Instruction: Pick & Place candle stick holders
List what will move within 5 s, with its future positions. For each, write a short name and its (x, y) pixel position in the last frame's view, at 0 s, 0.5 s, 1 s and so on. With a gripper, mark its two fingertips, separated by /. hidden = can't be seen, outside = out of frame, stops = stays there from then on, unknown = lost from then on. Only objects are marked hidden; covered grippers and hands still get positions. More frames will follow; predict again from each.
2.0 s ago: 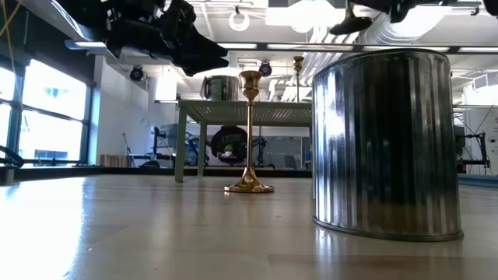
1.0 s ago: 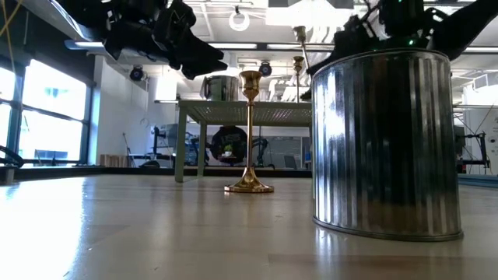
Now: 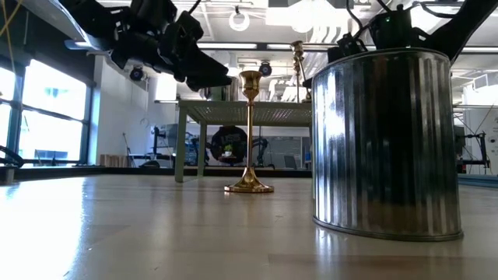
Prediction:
robot's left gripper: (231, 81)/(228, 72) (233, 78)/(229, 69) (232, 80)/(228, 71) (232, 80)/(228, 71) (232, 80)/(228, 71) (230, 83)/(226, 75) (230, 81)/(222, 70) (229, 81)/(222, 69) (229, 81)/(222, 69) (229, 80)/(222, 69) (232, 73)/(221, 62)
robot's right gripper: (302, 87)/(302, 87) (296, 97)/(296, 97) (295, 99)/(296, 101) (293, 96)/(297, 102) (295, 89)/(300, 97) (307, 83)/(312, 89) (326, 53)/(327, 63) (330, 44)/(330, 56) (331, 44)/(330, 61) (340, 34)/(329, 56) (389, 58)/(357, 73)

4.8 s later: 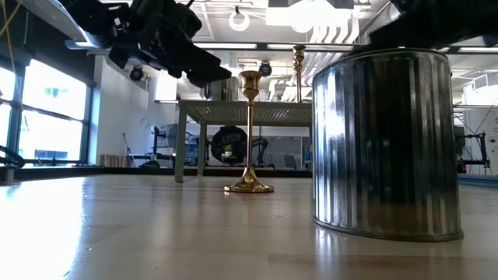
ribbed metal can with paper tag: (386, 145) (386, 145) (386, 145) (386, 145) (386, 145) (386, 145) (403, 141) (414, 138) (403, 138) (393, 138) (391, 137)
robot's left gripper: (231, 75)/(220, 64) (233, 75)/(224, 63) (237, 67)/(229, 56) (237, 58)/(228, 43) (226, 53)/(216, 36) (193, 59)/(172, 36) (152, 35)/outside (144, 39)/outside (144, 41)/(100, 3) stops
robot's right gripper: (365, 45)/(341, 64) (415, 66)/(370, 80) (454, 102)/(382, 116) (485, 125)/(386, 139) outside/(391, 137) (462, 139)/(368, 148) (464, 171)/(352, 180) (435, 151)/(320, 174) (410, 144)/(319, 176) (406, 141)/(318, 175) (403, 134)/(318, 174)

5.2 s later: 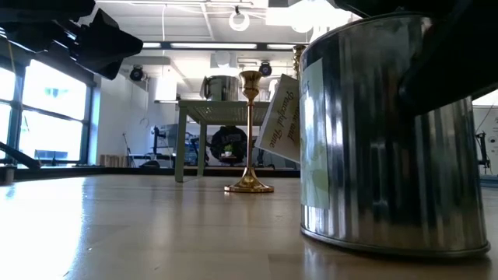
ribbed metal can with paper tag: (391, 136) (366, 142) (363, 138) (363, 138) (363, 138) (363, 138) (363, 138) (341, 115) (287, 58) (232, 0) (224, 0)
robot's left gripper: (141, 46)/(95, 10) (138, 45)/(89, 5) (138, 45)/(89, 5) (136, 44)/(85, 2) (125, 39)/outside (122, 47)/outside (140, 68)/outside (139, 71)/outside (134, 76)/(49, 5) (140, 66)/outside (159, 60)/outside
robot's right gripper: (403, 134)/(318, 174) (361, 132)/(307, 167) (356, 136)/(309, 166) (357, 137)/(310, 167) (357, 138)/(310, 167) (355, 140)/(309, 168) (355, 140)/(309, 167) (343, 134)/(302, 161) (295, 32)/(263, 97) outside outside

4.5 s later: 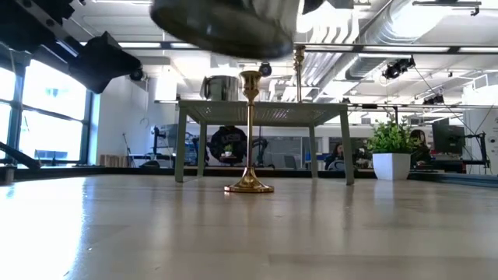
ribbed metal can with paper tag: (232, 0) (224, 0) (216, 0) (213, 0) (210, 0) (208, 0) (205, 0) (203, 0) (199, 2) (200, 14) (201, 2)
robot's left gripper: (140, 66)/outside (159, 60)/outside (161, 65)/(120, 10) (172, 30)/outside (214, 15)/outside (224, 15)/outside (247, 36)/outside (248, 33)/outside (245, 46)/outside (241, 56)/(218, 12) (242, 34)/outside

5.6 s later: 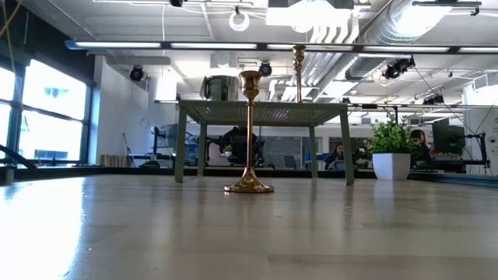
ribbed metal can with paper tag: hidden (237, 0) (247, 40) (242, 65) (237, 76) (236, 79) (236, 81) stops
robot's left gripper: outside (249, 25)/outside (252, 66)/(269, 49) (243, 88)/(261, 76) (233, 101)/(253, 93) (227, 104)/(248, 100) (233, 97)/(253, 90) (234, 81)/(256, 72) (236, 69)/(259, 61) (242, 52)/(265, 44) (246, 15)/(270, 5)

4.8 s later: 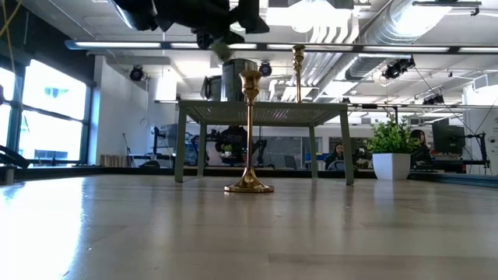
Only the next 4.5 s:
robot's left gripper: (245, 39)/(268, 30) outside outside (160, 24)/outside (184, 75)/(155, 38) (210, 118)/(194, 100) (220, 114)/(215, 102) (241, 110)/(242, 98) (247, 122)/(255, 114) (256, 121)/(261, 115)

